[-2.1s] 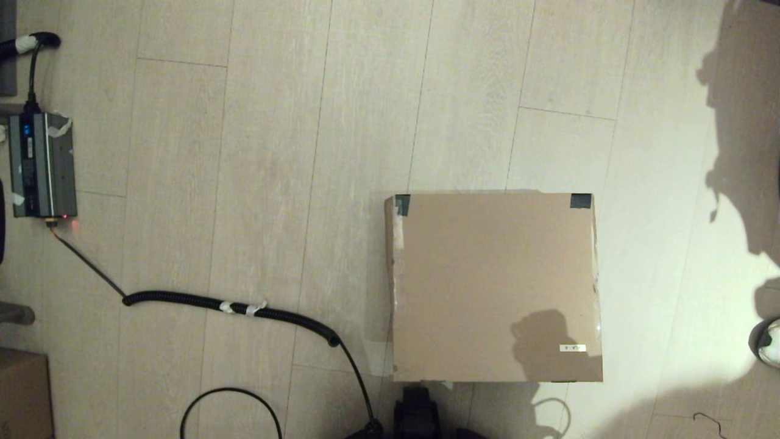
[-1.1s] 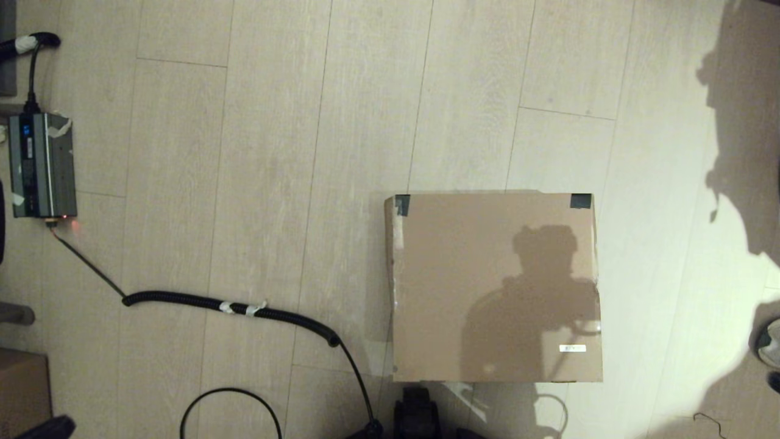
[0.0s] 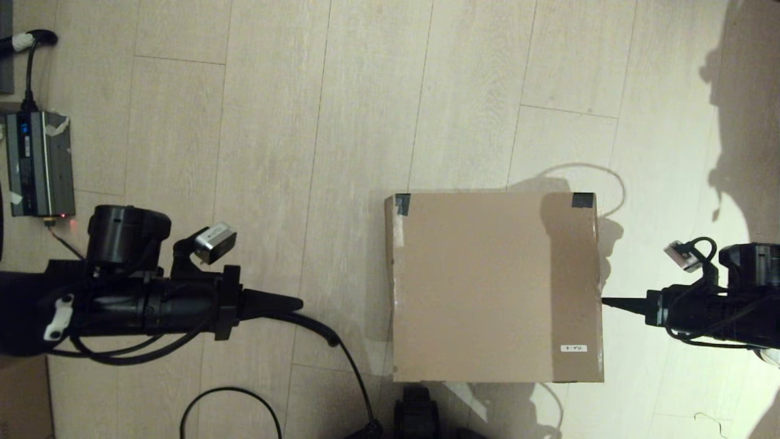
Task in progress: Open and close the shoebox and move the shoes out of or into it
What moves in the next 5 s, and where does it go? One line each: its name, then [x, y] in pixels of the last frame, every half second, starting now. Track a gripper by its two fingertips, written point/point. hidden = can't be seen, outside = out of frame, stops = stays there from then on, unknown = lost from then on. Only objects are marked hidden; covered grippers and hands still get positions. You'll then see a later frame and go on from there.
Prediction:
brown cardboard shoebox: [495, 287] [495, 287] [495, 290] [498, 294] [514, 300] [531, 287] [530, 272] [529, 258] [526, 255] [523, 245] [526, 238]
robot's left gripper: [290, 309]/[290, 308] [283, 311]/[284, 311] [276, 315]/[277, 315] [272, 315]/[273, 314] [258, 321]/[258, 320] [265, 402]/[265, 402] [287, 431]/[287, 431] [347, 415]/[348, 415] [364, 369]/[365, 369] [371, 299]/[372, 298] [372, 267]/[373, 267]
robot's right gripper: [603, 302]/[604, 303] [585, 326]/[586, 327] [574, 336]/[575, 336] [585, 332]/[585, 332] [604, 315]/[605, 315] [632, 263]/[633, 263] [619, 208]/[619, 209] [603, 179]/[603, 180] [599, 177]/[600, 178] [600, 183]/[600, 184] [626, 175]/[627, 176]

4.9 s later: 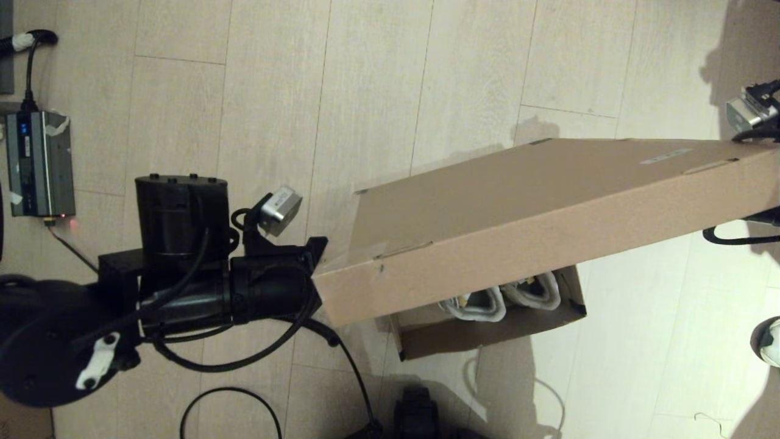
brown cardboard shoebox: [523, 239] [533, 237] [534, 240] [534, 233] [522, 200] [518, 154] [498, 159] [495, 163] stops
white sneaker: [442, 261] [441, 252] [441, 246] stops
robot's left gripper: [372, 275]/[373, 274] [380, 250]/[381, 249] [391, 228]/[392, 227] [394, 202]/[395, 201] [387, 167]/[388, 166] [391, 108]/[392, 106] [415, 109]/[416, 107] [351, 181]/[352, 180] [309, 254]/[310, 254] [326, 266]/[327, 266] [323, 264]/[324, 264]
robot's right gripper: [615, 179]/[616, 180] [667, 157]/[669, 159] [768, 53]/[769, 55] outside outside outside outside outside [644, 206]/[646, 206] [594, 223]/[595, 222] [568, 241]/[570, 241]

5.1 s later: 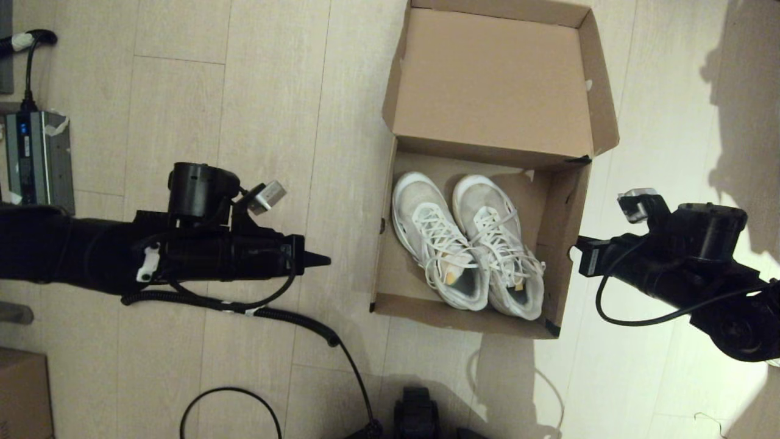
white sneaker: [439, 241] [439, 241] [439, 241] [439, 241] [439, 241] [439, 241] [439, 242] [438, 244] [438, 244] [444, 241] [497, 204]
white sneaker: [498, 248] [498, 248] [498, 248] [498, 248] [498, 248] [498, 248] [498, 248] [497, 248] [500, 247] [514, 243] [580, 217]
robot's left gripper: [320, 264]/[321, 263] [235, 267]/[236, 267] [193, 257]/[195, 257] [191, 260]/[192, 260] [191, 267]/[192, 267] [207, 243]/[208, 242] [221, 243]/[223, 243] [216, 243]/[218, 243] [204, 236]/[205, 236] [147, 225]/[149, 224] [118, 239]/[119, 238]
robot's right gripper: [572, 240]/[574, 239] [609, 231]/[611, 232] [558, 275]/[560, 275] [508, 281]/[539, 276] [479, 302]/[525, 292] [466, 295]/[517, 288] [459, 294]/[511, 290] [464, 293]/[500, 291] [478, 283]/[495, 282] [487, 285]/[504, 282] [545, 251]/[561, 249]

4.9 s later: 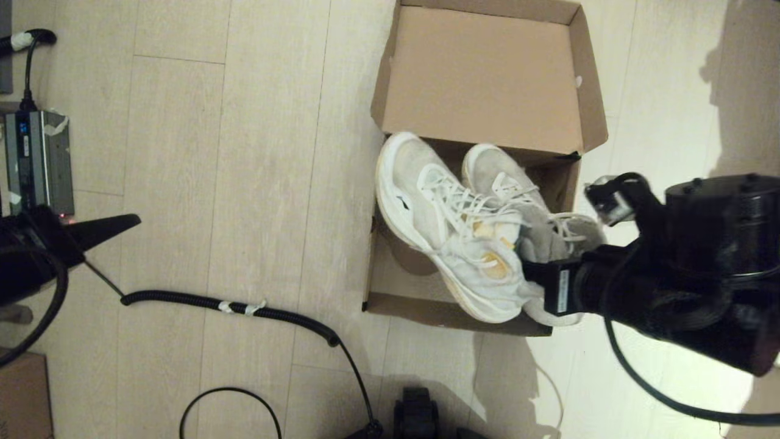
white sneaker: [452, 228] [619, 140] [724, 99] [722, 139] [638, 156] [628, 155] [629, 152] stops
white sneaker: [533, 234] [697, 173] hidden hidden [692, 173] stops
robot's left gripper: [124, 228]/[125, 227] [106, 307]/[108, 305] [107, 333]/[108, 331] [122, 317]/[123, 316] [130, 313]/[131, 312] [130, 312]/[132, 311] [124, 316]/[125, 315] [121, 292]/[123, 291] [196, 214]/[197, 213] [289, 183]/[290, 182] [320, 151]/[321, 150]
robot's right gripper: [517, 266]/[533, 264] [696, 204]/[715, 206] outside outside [684, 190]/[698, 194] [667, 191]/[693, 198] [671, 184]/[720, 198] [685, 159]/[721, 167] [639, 152]/[640, 152] [603, 168]/[604, 168] [597, 150]/[598, 151]

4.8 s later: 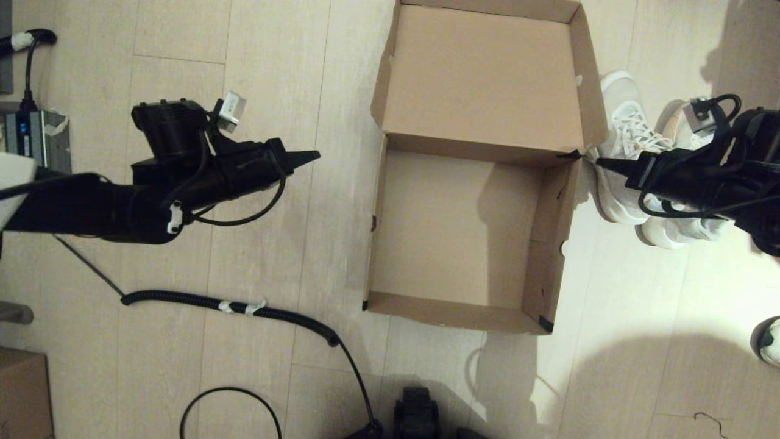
brown cardboard shoebox: [483, 162] [477, 163] [465, 167] [454, 174] [455, 181] [456, 188] [457, 193] [457, 192] [457, 190] [457, 187] [460, 183]
robot's left gripper: [311, 161]/[312, 160] [340, 144]/[341, 143] [357, 135]/[358, 134] [355, 140]/[356, 139] [356, 173]/[357, 172] [340, 173]/[341, 172] [328, 126]/[329, 126] [347, 142]/[348, 142] [359, 144]/[360, 144] stops
robot's right gripper: [602, 162]/[603, 162] [581, 150]/[582, 150] [563, 158]/[564, 159] [546, 177]/[547, 177] [555, 176]/[556, 176] [585, 160]/[586, 161] [567, 136]/[568, 136] [547, 134]/[547, 135] [543, 129]/[543, 131] stops

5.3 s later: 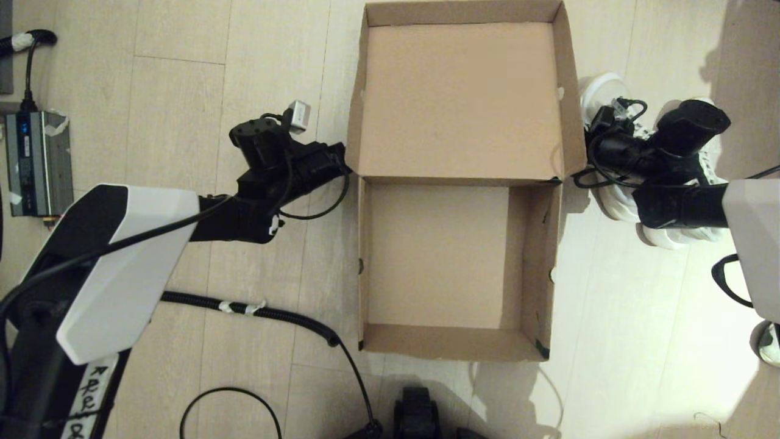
brown cardboard shoebox: [463, 180] [468, 180] [462, 174] [456, 171] [471, 169] [483, 169] [489, 171] stops
robot's left gripper: [363, 149]/[364, 149] [364, 151]/[365, 151] [362, 151]/[363, 151] [359, 150]/[360, 150] [375, 151]/[376, 151] [394, 159]/[395, 158] [383, 164]/[384, 164] [347, 166]/[348, 165] [330, 138]/[332, 137] [326, 128]/[327, 127] [308, 121]/[310, 121]
robot's right gripper: [538, 128]/[538, 130] [545, 120]/[545, 121] [558, 116]/[557, 118] [607, 68]/[606, 70] [689, 64]/[689, 65] [716, 111]/[717, 112] [744, 112]/[746, 112] [727, 142]/[762, 143] [705, 163]/[751, 171] [710, 154]/[760, 170] [700, 182]/[750, 203]

